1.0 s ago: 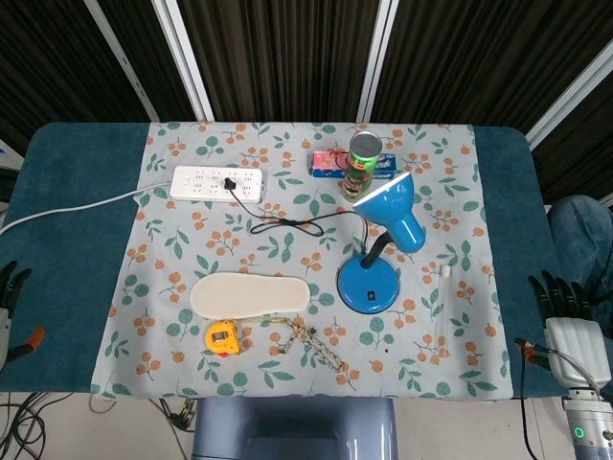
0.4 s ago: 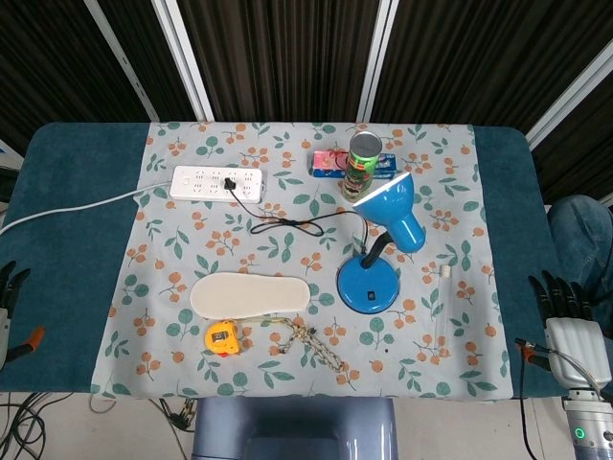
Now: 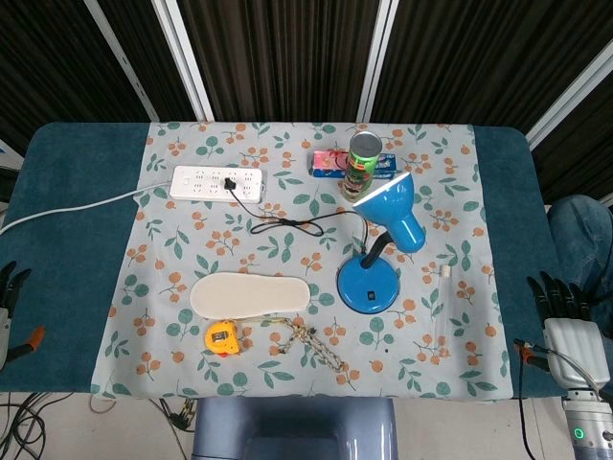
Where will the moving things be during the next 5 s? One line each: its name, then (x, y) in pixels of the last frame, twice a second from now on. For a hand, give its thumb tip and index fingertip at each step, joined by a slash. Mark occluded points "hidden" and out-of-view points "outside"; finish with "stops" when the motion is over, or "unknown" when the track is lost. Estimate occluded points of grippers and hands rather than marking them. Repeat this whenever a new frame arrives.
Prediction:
right robot hand: (521, 347)/(529, 279) (492, 356)/(487, 291) (424, 339)/(405, 291) (398, 331)/(379, 289) (391, 331)/(371, 294) (390, 333)/(371, 296) (391, 333)/(371, 296) (391, 333)/(371, 296) (393, 329)/(373, 291) (397, 319)/(380, 277) (473, 334)/(466, 272)

